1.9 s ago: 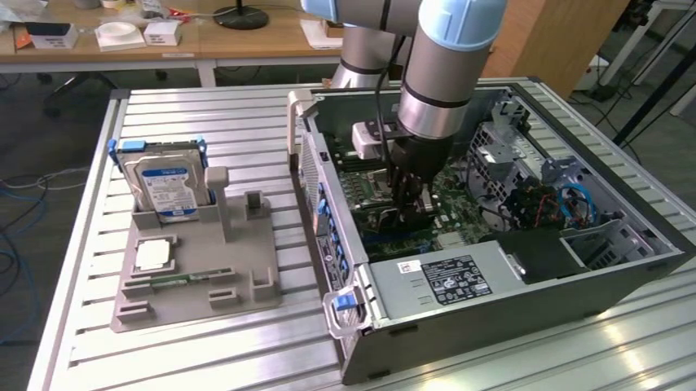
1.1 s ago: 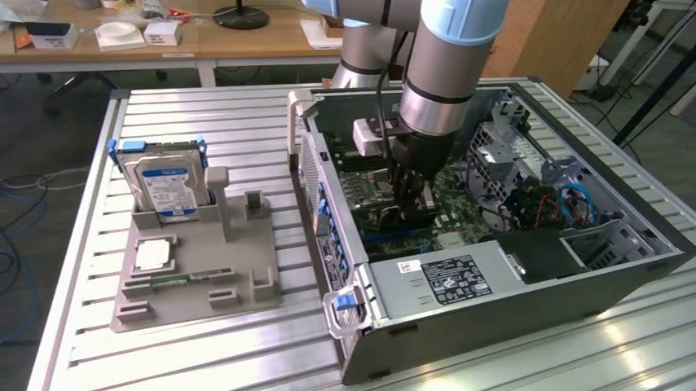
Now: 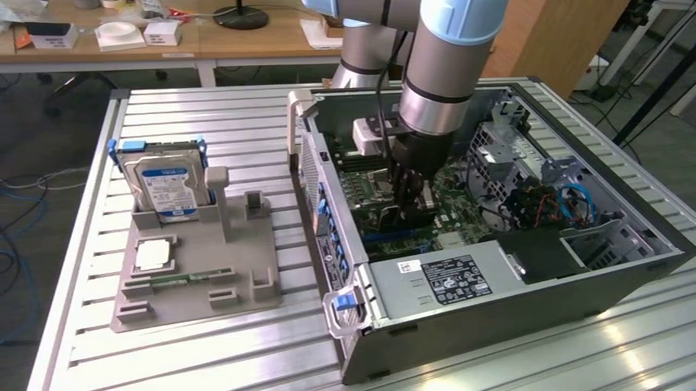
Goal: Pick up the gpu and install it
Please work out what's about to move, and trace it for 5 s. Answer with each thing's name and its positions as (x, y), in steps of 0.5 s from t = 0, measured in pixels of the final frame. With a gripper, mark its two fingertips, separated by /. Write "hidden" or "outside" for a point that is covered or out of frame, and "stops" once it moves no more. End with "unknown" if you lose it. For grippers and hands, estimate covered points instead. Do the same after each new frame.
gripper: (396, 215)/(400, 223) (396, 215)/(400, 223) (395, 216)/(399, 224) (395, 217)/(399, 225) (395, 217)/(399, 225) (395, 218)/(398, 226) (394, 220)/(398, 228) (394, 218)/(398, 227) (395, 206)/(403, 223) (398, 196)/(406, 213) (401, 200)/(404, 208)

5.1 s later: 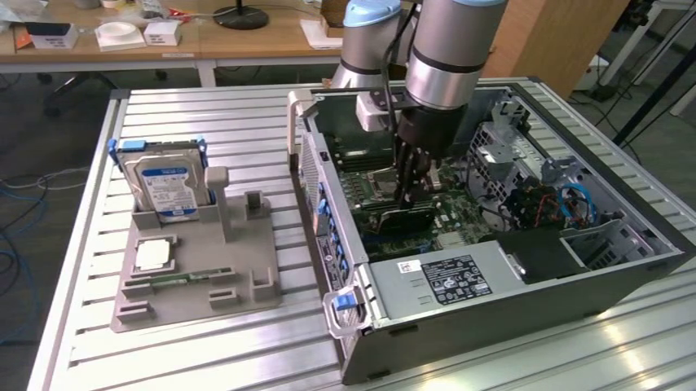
gripper: (401, 200)/(404, 208) (402, 204)/(402, 204) (402, 204)/(402, 204) (402, 204)/(402, 204) (401, 207)/(401, 207) (394, 210)/(395, 211) (394, 212)/(394, 212) (394, 212)/(394, 213) (394, 206)/(394, 206) (383, 205)/(383, 205) (375, 204)/(375, 205)

